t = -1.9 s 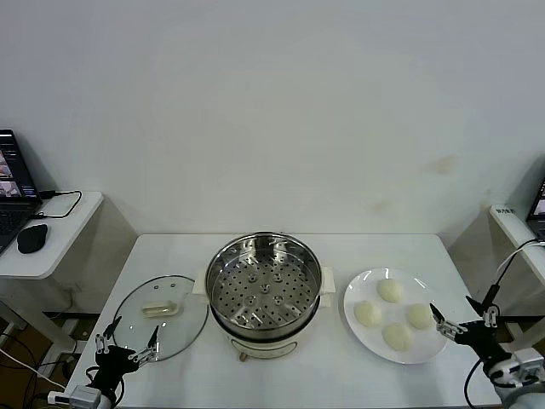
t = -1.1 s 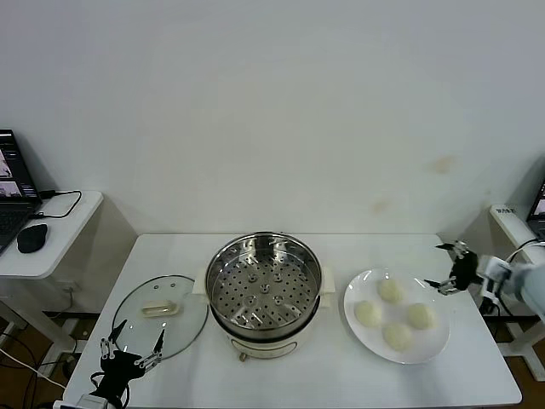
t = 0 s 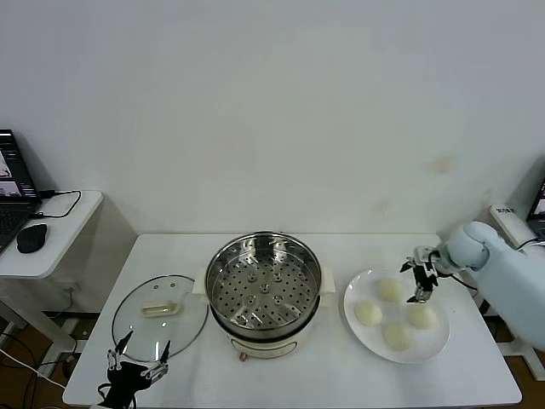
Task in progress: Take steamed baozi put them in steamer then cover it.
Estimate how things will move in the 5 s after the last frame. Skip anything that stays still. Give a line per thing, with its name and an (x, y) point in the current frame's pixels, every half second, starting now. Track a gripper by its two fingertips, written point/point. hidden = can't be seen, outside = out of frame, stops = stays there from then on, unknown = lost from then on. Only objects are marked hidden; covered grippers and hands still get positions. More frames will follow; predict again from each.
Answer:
white steamed baozi: (391, 291) (391, 291) (391, 291) (391, 288) (366, 257) (334, 217) (283, 221) (269, 232) (267, 242) (265, 251) (261, 258)
robot's left gripper: (133, 331)/(170, 341) (132, 335)/(168, 345) (133, 338)/(169, 348) (134, 338)/(169, 348) (133, 336)/(169, 345) (123, 329)/(161, 337) (120, 337)/(158, 343) (120, 340)/(158, 346) (120, 345)/(158, 350) stops
robot's right gripper: (399, 273)/(404, 301) (391, 278)/(397, 306) (392, 280)/(396, 306) (393, 281)/(396, 299) (373, 242)/(376, 260) (311, 205)/(318, 224) (267, 220)/(286, 234) (260, 231)/(282, 237) (262, 246)/(284, 250) (257, 255)/(278, 260) (250, 255)/(274, 262)

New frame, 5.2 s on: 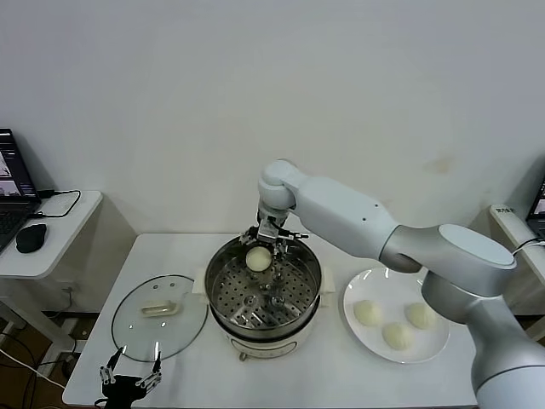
white steamed baozi: (368, 313) (368, 313) (368, 313) (368, 313) (368, 313) (368, 313) (368, 313) (368, 313) (368, 313) (369, 310) (366, 287)
robot's left gripper: (122, 347)/(160, 351) (124, 345)/(161, 350) (131, 337)/(168, 345) (135, 341)/(171, 350) (134, 345)/(170, 354) (136, 345)/(172, 353) (137, 348)/(173, 357) (137, 347)/(173, 356) (137, 347)/(172, 356) (137, 348)/(173, 357) (137, 342)/(172, 351)
robot's right gripper: (247, 252)/(277, 262) (257, 228)/(283, 250) (340, 223)/(352, 254) (380, 260)/(387, 292) (382, 291)/(388, 321) (378, 297)/(382, 328) (372, 299)/(376, 329) (368, 298)/(371, 327) (369, 301)/(371, 328) (372, 300)/(373, 321) (365, 273)/(366, 293)

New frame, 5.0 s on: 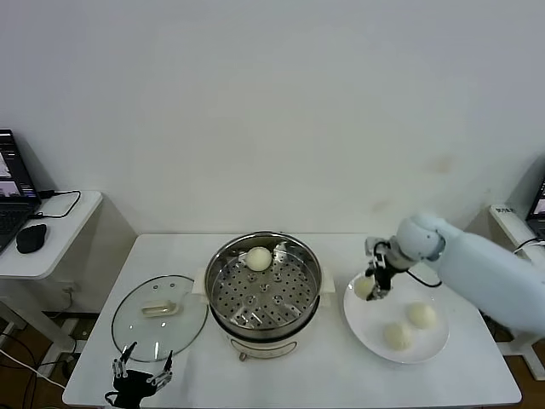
white steamed baozi: (366, 287) (330, 240) (297, 254) (263, 267) (229, 280) stops
robot's left gripper: (137, 342)/(172, 351) (130, 335)/(166, 343) (124, 330)/(161, 338) (125, 326)/(163, 333) (125, 324)/(163, 331) (127, 323)/(165, 330) (128, 324)/(166, 331) (134, 329)/(171, 337) (135, 334)/(172, 341) (135, 339)/(172, 347) (136, 340)/(172, 349)
robot's right gripper: (365, 273)/(366, 293) (326, 229)/(328, 250) (275, 237)/(278, 258) (245, 260)/(248, 280) (231, 274)/(234, 295) (227, 270)/(231, 299) (258, 239)/(264, 269) (339, 239)/(349, 271) (389, 283)/(404, 315) (399, 311)/(414, 342) (397, 319)/(411, 351)

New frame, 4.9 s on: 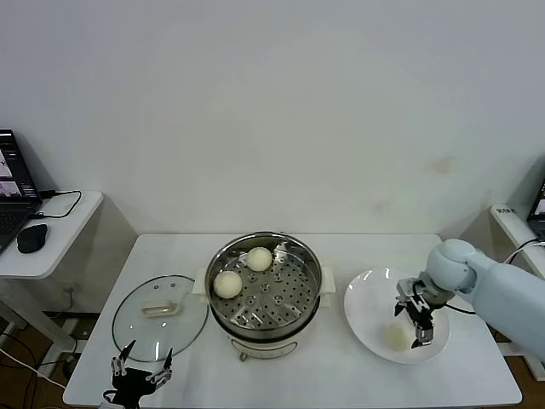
white steamed baozi: (398, 336) (398, 336) (398, 336) (398, 336) (395, 327) (375, 286) (346, 264) (303, 270) (260, 275) (259, 288) (258, 301)
robot's right gripper: (398, 318)/(412, 350) (396, 321)/(409, 353) (397, 322)/(407, 353) (398, 325)/(406, 353) (401, 325)/(407, 348) (390, 284)/(395, 306) (326, 230)/(336, 252) (261, 237)/(282, 252) (249, 275)/(274, 280) (245, 305)/(271, 306) (246, 312)/(276, 312)

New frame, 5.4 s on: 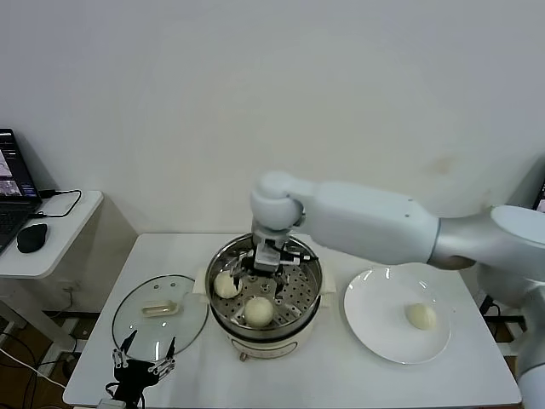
white steamed baozi: (421, 315) (421, 315) (421, 315) (421, 315) (421, 315) (421, 315) (421, 315) (421, 315) (421, 307) (395, 273) (339, 251)
robot's left gripper: (136, 331)/(173, 338) (140, 329)/(178, 337) (140, 333)/(178, 341) (142, 337)/(179, 345) (137, 340)/(174, 347) (138, 342)/(175, 349) (138, 343)/(175, 350) (138, 342)/(175, 349) (140, 340)/(176, 347) (133, 329)/(171, 336) (127, 320)/(166, 327)
robot's right gripper: (241, 287)/(277, 295) (302, 232)/(324, 263) (385, 250)/(394, 282) (415, 281)/(422, 312) (415, 297)/(421, 327) (417, 300)/(423, 330) (421, 302)/(426, 332) (422, 305)/(426, 331) (422, 301)/(426, 323) (396, 258)/(399, 280) (339, 243)/(342, 265)

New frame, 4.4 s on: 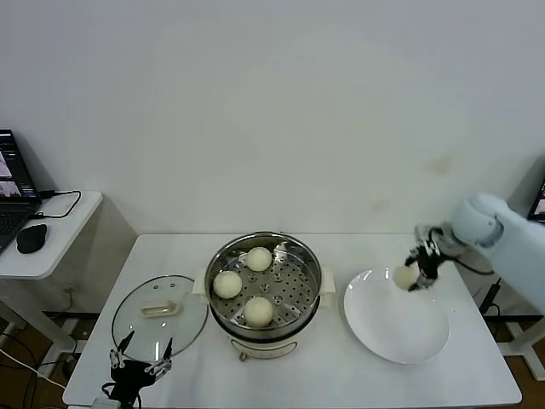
white steamed baozi: (406, 277) (350, 256) (307, 261) (288, 272) (287, 278) (289, 282) stops
robot's left gripper: (135, 332)/(172, 339) (128, 321)/(166, 328) (125, 316)/(164, 322) (123, 314)/(162, 319) (124, 314)/(163, 319) (125, 315)/(164, 319) (120, 317)/(159, 319) (123, 311)/(162, 313) (114, 299)/(152, 308) (138, 280)/(155, 300) (147, 284)/(154, 306)
robot's right gripper: (406, 268)/(409, 290) (348, 242)/(351, 264) (308, 255)/(311, 276) (289, 264)/(292, 285) (290, 272)/(294, 293) (292, 262)/(296, 290) (286, 206)/(284, 238) (335, 158)/(310, 181) (419, 213)/(388, 217) (447, 252)/(415, 250) (453, 267)/(420, 264)

